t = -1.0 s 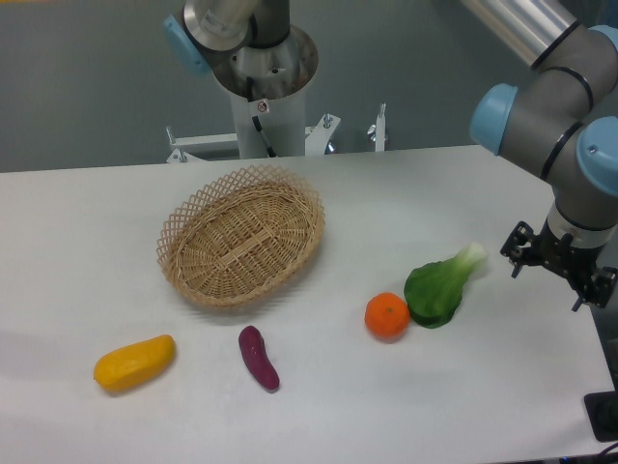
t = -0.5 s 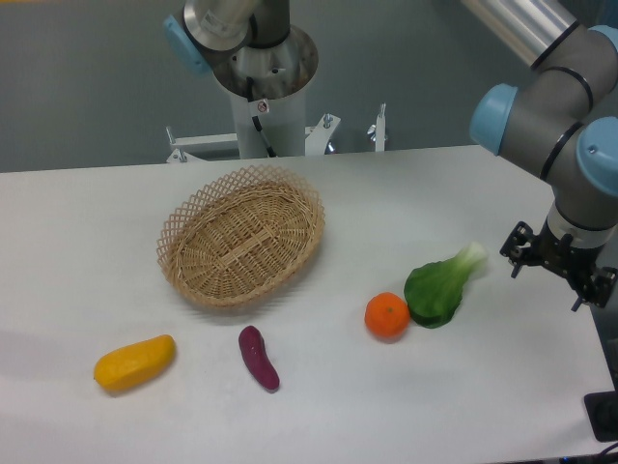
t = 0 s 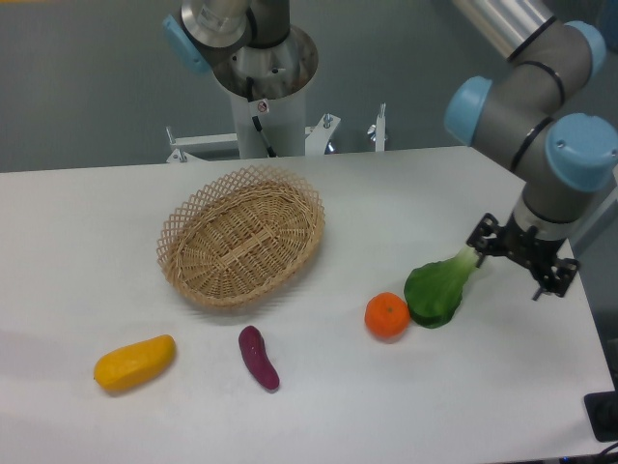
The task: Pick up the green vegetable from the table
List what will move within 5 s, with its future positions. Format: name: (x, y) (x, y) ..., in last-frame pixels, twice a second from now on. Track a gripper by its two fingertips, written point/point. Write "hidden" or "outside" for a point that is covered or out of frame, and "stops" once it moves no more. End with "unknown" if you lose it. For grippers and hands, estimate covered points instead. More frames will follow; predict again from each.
green bok choy: (442, 287) (442, 287) (442, 287) (442, 287) (443, 287) (452, 282) (461, 278) (482, 279) (501, 285) (515, 291) (525, 296)
gripper: (535, 294)/(483, 265) (498, 293)/(451, 266) (490, 290)/(445, 263) (478, 284)/(438, 252) (472, 281)/(435, 250) (460, 272)/(450, 264) (481, 262)/(471, 255) (508, 259)/(497, 250) (530, 264)/(518, 256) (551, 275)/(538, 267) (551, 275)/(539, 267)

